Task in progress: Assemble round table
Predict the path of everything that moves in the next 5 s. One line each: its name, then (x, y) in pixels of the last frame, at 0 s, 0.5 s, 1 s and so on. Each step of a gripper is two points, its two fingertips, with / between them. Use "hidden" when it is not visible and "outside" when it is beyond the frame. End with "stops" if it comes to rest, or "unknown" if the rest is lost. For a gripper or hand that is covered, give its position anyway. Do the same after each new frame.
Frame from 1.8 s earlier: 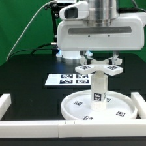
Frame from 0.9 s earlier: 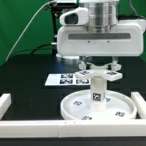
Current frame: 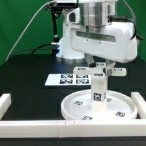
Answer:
gripper: (94, 71)/(106, 75) (95, 71)/(105, 76) (94, 57)/(114, 61) (89, 61)/(116, 61) (87, 64)/(112, 61) (86, 71)/(111, 67) (84, 75)/(109, 72) (88, 74)/(105, 73) (91, 73)/(107, 75) (94, 73)/(107, 76) (98, 73)/(102, 77)

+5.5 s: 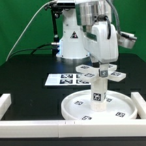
gripper: (97, 68)/(104, 74) (89, 64)/(109, 66) (88, 65)/(114, 65) (85, 66)/(111, 64) (85, 70)/(111, 69) (87, 73)/(113, 71) (86, 74)/(112, 73) (90, 74)/(108, 74) (93, 73)/(107, 76) (97, 73)/(104, 77) (95, 69)/(108, 75)

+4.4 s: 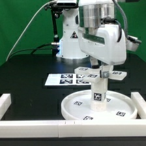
gripper: (96, 73)/(104, 77) (96, 71)/(106, 77) (92, 66)/(116, 68) (91, 67)/(118, 67) (89, 69)/(113, 67) (85, 71)/(110, 70) (85, 76)/(109, 74) (86, 76)/(110, 74) (90, 75)/(107, 75) (93, 74)/(108, 77) (96, 73)/(103, 77)

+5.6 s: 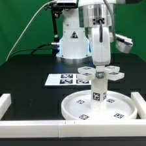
gripper: (99, 73)/(101, 77) (97, 68)/(104, 73) (94, 62)/(116, 63) (92, 64)/(118, 64) (85, 65)/(111, 64) (84, 70)/(110, 69) (89, 74)/(114, 73) (91, 75)/(109, 74) (92, 74)/(109, 76) (95, 73)/(106, 77) (97, 73)/(103, 77)

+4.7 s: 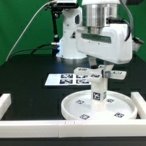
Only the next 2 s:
gripper: (95, 73)/(105, 77) (99, 73)/(101, 78) (104, 73)/(97, 77) (105, 73)/(96, 78) (113, 55)/(105, 58)

